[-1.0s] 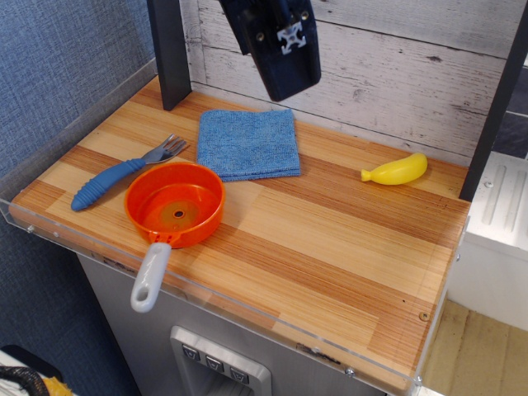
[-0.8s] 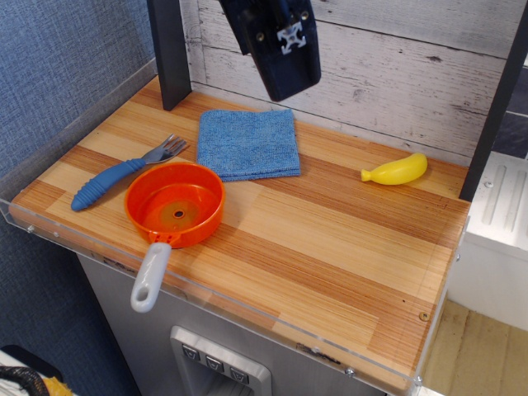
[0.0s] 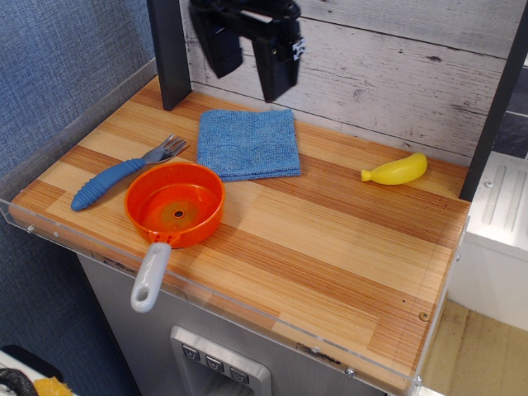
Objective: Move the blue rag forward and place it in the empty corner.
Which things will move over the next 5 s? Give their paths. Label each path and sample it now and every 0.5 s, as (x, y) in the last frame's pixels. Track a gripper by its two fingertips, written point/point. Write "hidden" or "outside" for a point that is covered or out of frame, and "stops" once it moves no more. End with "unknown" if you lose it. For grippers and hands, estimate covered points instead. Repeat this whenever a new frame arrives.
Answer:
blue folded rag: (248, 144) (248, 144) (248, 144) (248, 144) (248, 144) (262, 161) (275, 183) (291, 215) (309, 251) (322, 271) (323, 273)
black robot gripper: (229, 72)/(280, 96) (222, 90)/(261, 101) (227, 115)/(238, 116) (228, 135)/(237, 136) (230, 156)/(239, 157) (245, 173)/(255, 174) (256, 196)/(266, 196) (272, 228)/(283, 229) (290, 265)/(301, 266) (300, 285)/(312, 287) (300, 280)/(312, 282)

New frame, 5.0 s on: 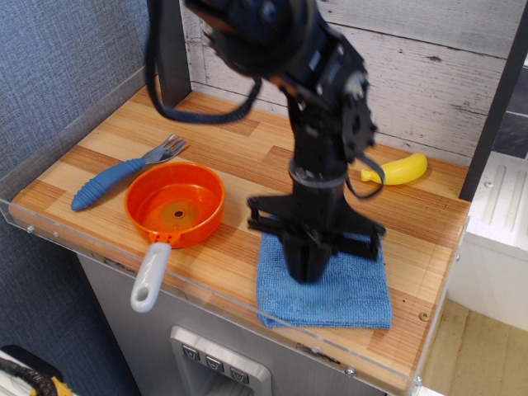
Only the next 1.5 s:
black robot gripper: (300, 280)/(312, 282) (268, 214)/(319, 227) (224, 134)/(285, 153) (150, 99)/(204, 117)

